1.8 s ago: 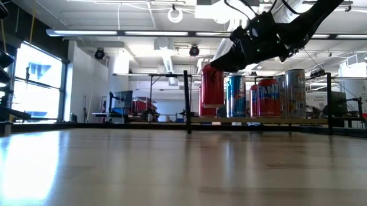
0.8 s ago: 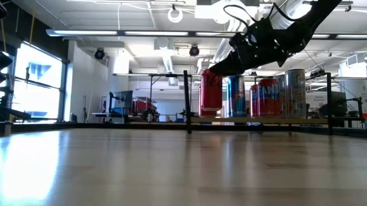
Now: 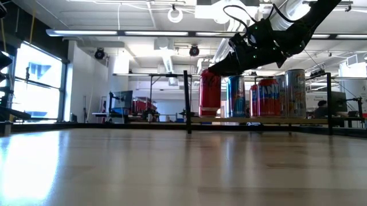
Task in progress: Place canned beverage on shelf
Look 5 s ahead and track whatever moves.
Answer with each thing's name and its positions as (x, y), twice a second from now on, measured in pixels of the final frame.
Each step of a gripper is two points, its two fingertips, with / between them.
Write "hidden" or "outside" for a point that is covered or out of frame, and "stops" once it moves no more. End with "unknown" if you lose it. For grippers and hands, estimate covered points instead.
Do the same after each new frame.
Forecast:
red Coca-Cola can: (210, 90) (211, 90) (211, 91) (217, 96) (218, 97) (218, 97) (216, 97) (214, 97) (210, 97) (207, 97) (206, 97)
robot's left gripper: outside outside outside outside outside outside (4, 75)/(4, 75) (50, 80)/(50, 80) (81, 72)/(81, 72) (117, 59)/(117, 59) (135, 73)/(135, 73)
robot's right gripper: (209, 72)/(209, 75) (209, 74)/(210, 77) (209, 75)/(210, 78) (209, 77)/(211, 80) (206, 71)/(208, 75) (226, 73)/(226, 73) (230, 100)/(230, 100) (222, 99)/(222, 99) (217, 93)/(217, 93) (213, 84)/(213, 84) (200, 69)/(200, 69)

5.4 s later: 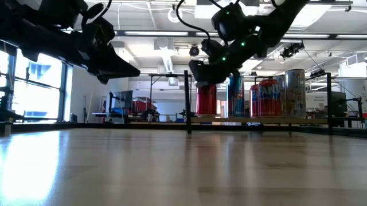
robot's left gripper: (140, 74)/(140, 74) (141, 73)/(141, 73) (143, 71)/(143, 71) (143, 52)/(143, 52) (138, 51)/(138, 51) (121, 56)/(121, 56) (108, 64)/(108, 64) (100, 57)/(100, 57) (101, 54)/(101, 54) (101, 52)/(101, 52) (102, 59)/(102, 59)
robot's right gripper: (196, 85)/(196, 85) (203, 82)/(203, 82) (221, 85)/(221, 85) (250, 65)/(250, 65) (272, 55)/(272, 55) (279, 62)/(279, 62) (280, 60)/(280, 60) (280, 60)/(280, 60) (280, 60)/(280, 60) (279, 62)/(279, 62) (279, 63)/(279, 63)

